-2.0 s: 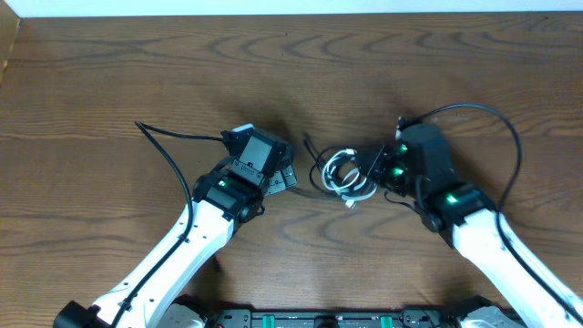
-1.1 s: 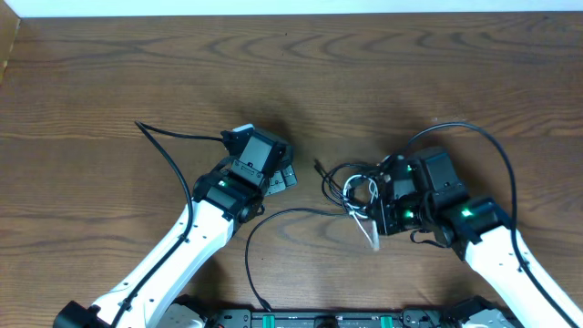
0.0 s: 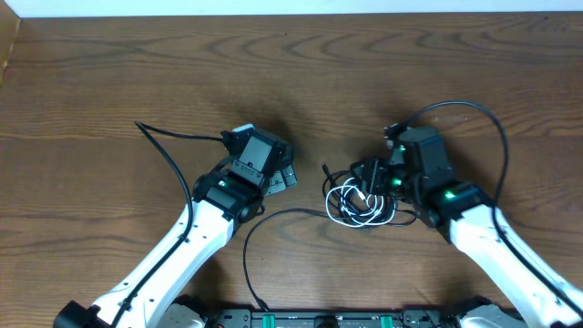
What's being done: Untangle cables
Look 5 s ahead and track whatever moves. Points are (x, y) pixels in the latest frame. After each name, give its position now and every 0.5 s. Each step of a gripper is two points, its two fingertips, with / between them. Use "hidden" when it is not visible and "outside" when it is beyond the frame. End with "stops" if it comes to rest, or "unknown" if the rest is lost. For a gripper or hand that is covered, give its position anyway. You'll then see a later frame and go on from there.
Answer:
white cable: (360, 204) (359, 204) (363, 207) (342, 192) (327, 182) (335, 189) (340, 194) (344, 196) (348, 197) (350, 196) (347, 186)
tangled black cable: (341, 210) (341, 210) (343, 213) (327, 204) (315, 198) (317, 202) (320, 204) (322, 205) (325, 206) (326, 206) (319, 200)
left gripper: (288, 179)/(280, 184) (288, 179)/(280, 184) (288, 179)/(280, 184) (288, 180)/(279, 186) (290, 182)/(281, 187) (299, 182)/(291, 192) (306, 182)/(298, 196) (320, 185)/(311, 200) (336, 197)/(327, 212) (339, 199)/(330, 212) (328, 187)/(321, 197)
right gripper: (354, 167)/(353, 180) (335, 177)/(336, 190) (350, 187)/(352, 195) (338, 178)/(338, 185) (330, 170)/(330, 176) (345, 169)/(345, 174) (359, 177)/(359, 182) (368, 180)/(368, 185) (370, 183)/(370, 187) stops

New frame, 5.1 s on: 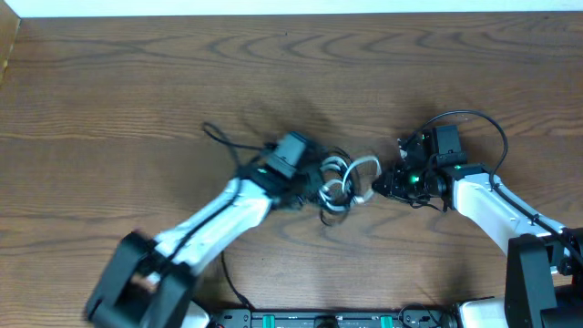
white cable: (344, 181) (309, 162) (326, 160) stops
tangled black cable: (314, 197) (287, 193) (300, 190) (301, 190) (302, 190) (308, 185) (310, 184) stops
left gripper: (322, 180)/(316, 190) (302, 167)/(300, 174) (315, 162)/(313, 169) (315, 162)/(313, 169) (315, 162)/(313, 169) (306, 151)/(305, 163) (287, 163)/(285, 174) (300, 161)/(299, 171) (315, 156)/(315, 164) (316, 157)/(316, 165) (314, 161)/(312, 171)
right gripper: (372, 183)/(372, 188) (353, 185)/(353, 190) (334, 181)/(334, 186) (328, 161)/(328, 168) (320, 163)/(321, 173) stops

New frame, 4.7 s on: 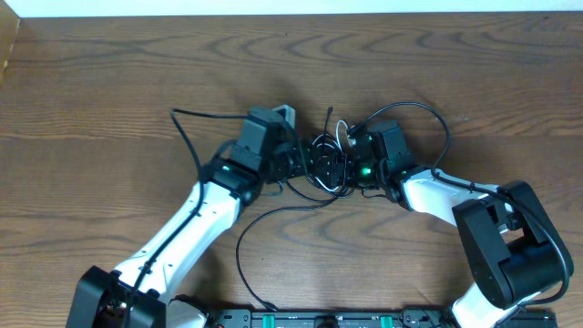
white cable: (330, 159) (329, 159) (329, 159) (327, 159) (323, 157) (318, 158) stops
tangled black cable: (313, 184) (313, 184) (313, 184) (312, 184) (308, 183) (301, 183) stops
left gripper: (316, 158)/(315, 167) (312, 163)/(310, 173) (310, 163)/(307, 173) (302, 165)/(298, 175) (291, 169)/(286, 176) stops
right gripper: (320, 164)/(321, 173) (320, 164)/(321, 173) (320, 164)/(320, 173) (319, 165)/(320, 174) (311, 173)/(312, 179) (305, 174)/(306, 180) (303, 175)/(303, 182) (301, 177)/(300, 184) (302, 177)/(301, 184) (307, 174)/(306, 182) (307, 177)/(306, 185)

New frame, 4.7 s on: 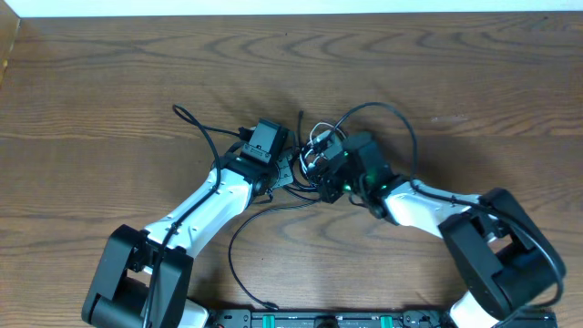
white cable: (319, 155) (318, 158) (316, 161) (315, 161) (315, 162) (324, 165) (345, 173) (366, 182) (368, 190) stops
tangled black cable: (300, 182) (299, 184) (299, 186) (298, 187) (298, 187) (306, 188) (325, 190) (344, 191) (342, 196) stops
left gripper: (290, 171)/(284, 177) (290, 171)/(284, 177) (290, 171)/(284, 177) (290, 171)/(284, 177) (290, 171)/(284, 177) (288, 172)/(283, 177) (284, 173)/(279, 177) (280, 174)/(275, 178) (266, 175)/(262, 179) (297, 176)/(295, 181) (328, 179)/(328, 183)
right gripper: (309, 173)/(308, 181) (306, 179)/(304, 187) (302, 186)/(300, 192) (299, 184)/(299, 191) (302, 180)/(303, 188) (312, 177)/(314, 185) (338, 174)/(340, 181) (365, 170)/(365, 178) (365, 178)/(367, 185) (361, 175)/(365, 182) (358, 171)/(363, 179)

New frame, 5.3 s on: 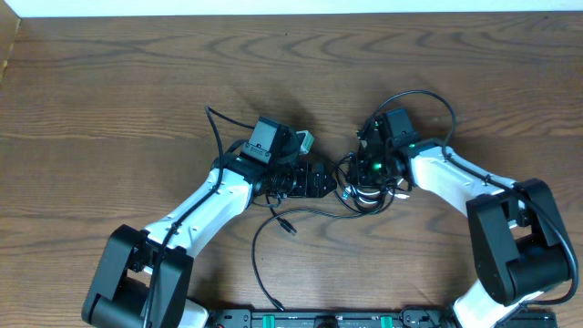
left gripper: (337, 182)/(336, 187) (333, 175)/(332, 179) (333, 175)/(332, 179) (333, 175)/(332, 179) (319, 173)/(319, 178) (302, 171)/(302, 176) (306, 164)/(306, 168) stops
right gripper: (357, 171)/(363, 179) (363, 165)/(363, 173) (361, 178)/(366, 190) (358, 188)/(365, 198) (356, 187)/(364, 194) (354, 183)/(362, 188) (361, 186)/(369, 189) (361, 184)/(369, 188) (361, 184)/(370, 187) (364, 188)/(373, 190) (370, 175)/(377, 184)

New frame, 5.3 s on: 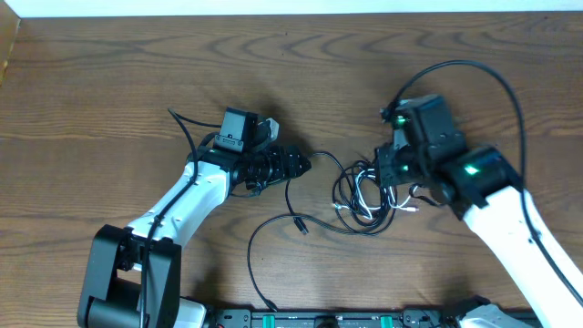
white cable: (373, 196) (372, 196) (365, 199) (359, 202) (361, 202) (355, 197) (348, 194) (347, 194) (345, 194) (351, 192) (355, 190)
tangled black cable: (343, 206) (343, 206) (341, 206) (339, 207) (340, 206) (333, 203) (328, 202) stops
right gripper: (376, 164)/(380, 180) (375, 171)/(381, 189) (359, 183)/(368, 197) (343, 194)/(355, 205) (344, 201)/(355, 207) (346, 189)/(353, 196) (345, 182)/(352, 192) (337, 192)/(348, 204) (334, 196)/(344, 206) (336, 191)/(345, 199) (338, 188)/(345, 194)

